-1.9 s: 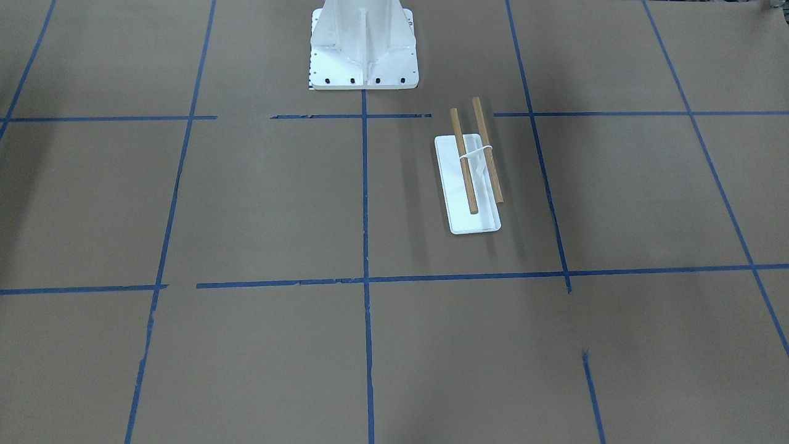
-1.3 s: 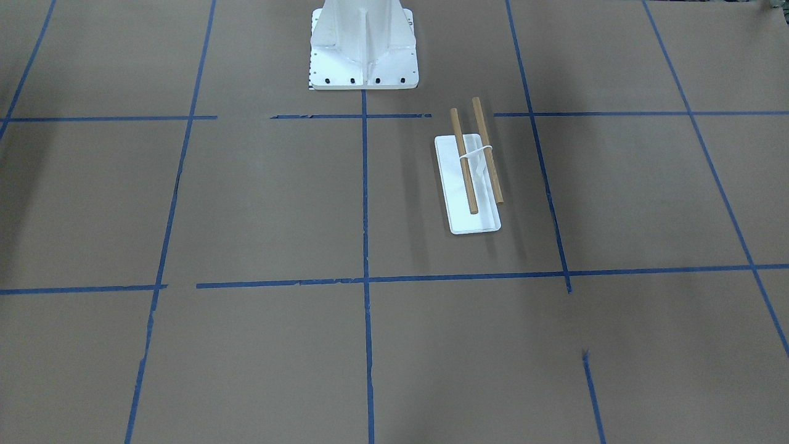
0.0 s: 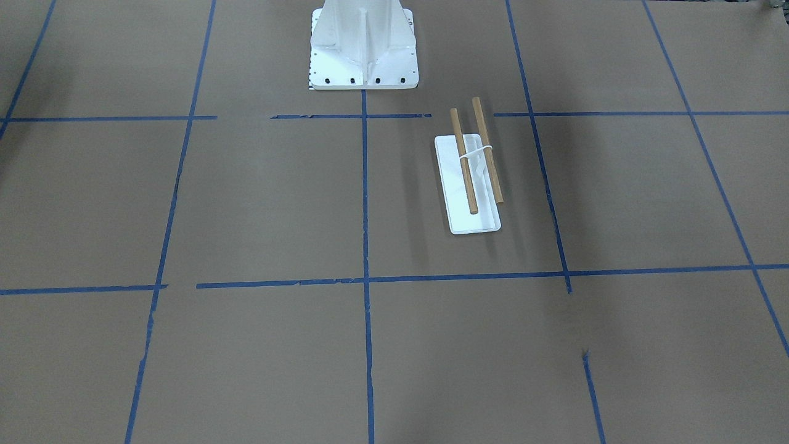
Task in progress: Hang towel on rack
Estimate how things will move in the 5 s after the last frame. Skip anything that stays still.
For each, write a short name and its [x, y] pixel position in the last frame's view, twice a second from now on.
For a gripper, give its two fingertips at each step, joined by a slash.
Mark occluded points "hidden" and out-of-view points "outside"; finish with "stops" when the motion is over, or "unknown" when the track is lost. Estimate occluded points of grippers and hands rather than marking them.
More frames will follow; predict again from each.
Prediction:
purple towel: hidden hidden hidden hidden hidden hidden hidden [48, 225] [158, 211] [268, 198] [310, 179]
robot's left gripper: outside outside outside outside outside outside outside outside/[783, 170] [726, 199]/[682, 182] [579, 190]/[555, 188] [451, 176]/[424, 180]
robot's right gripper: outside outside outside outside outside outside outside outside [163, 198]/[161, 199] [281, 158]/[280, 159] [339, 125]/[337, 126]

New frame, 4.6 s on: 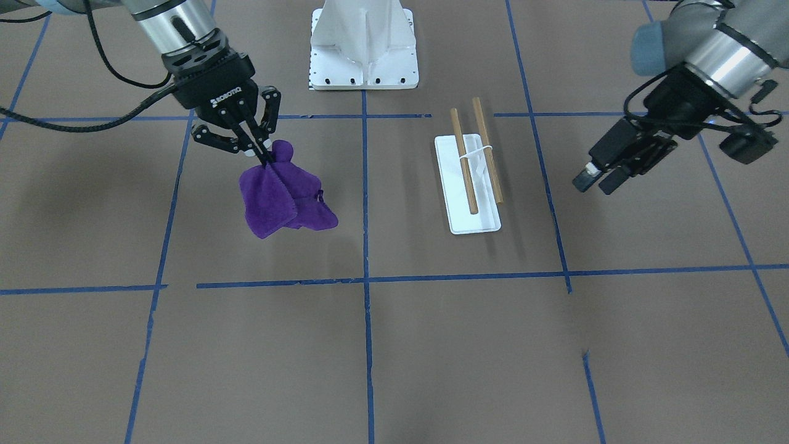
purple towel: [284, 196] [314, 176] [345, 155] [354, 143] [355, 133] [359, 124] [364, 115] [365, 116] [382, 153] [401, 197] [424, 210]
robot's left gripper: [554, 189]/[530, 188] [443, 174]/[417, 179] [414, 161]/[389, 168] [401, 154]/[377, 161] [404, 157]/[379, 165] [404, 157]/[379, 165] [401, 156]/[376, 164] [391, 161]/[382, 164] [389, 164]/[388, 164] [399, 171]/[398, 171] [441, 178]/[440, 178]
robot's right gripper: [293, 153]/[291, 153] [342, 123]/[341, 124] [349, 118]/[348, 119] [353, 114]/[352, 115] [356, 99]/[355, 100] [363, 82]/[362, 83] [365, 81]/[364, 82] [365, 81]/[363, 82] [363, 83]/[359, 88] [351, 80]/[321, 110] [268, 127]/[219, 153]

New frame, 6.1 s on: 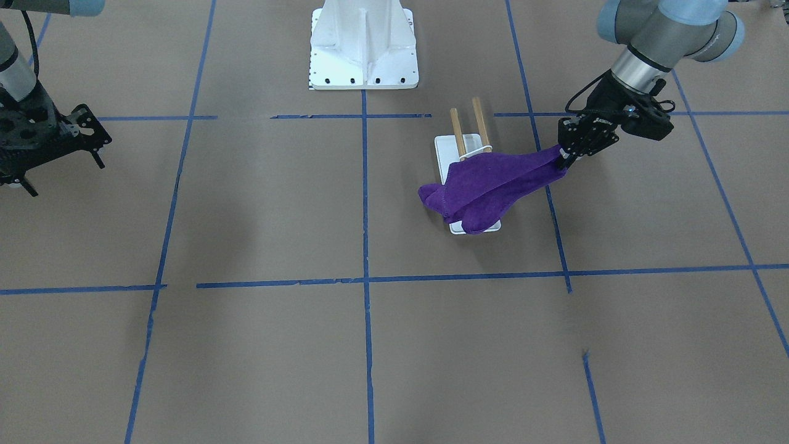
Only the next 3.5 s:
robot's left gripper: [560, 168]/[558, 168] [593, 174]/[563, 165] [708, 185]/[663, 172] outside/[764, 161] outside outside stops
robot's right gripper: [100, 166]/[40, 191] [63, 168]/outside outside outside stops

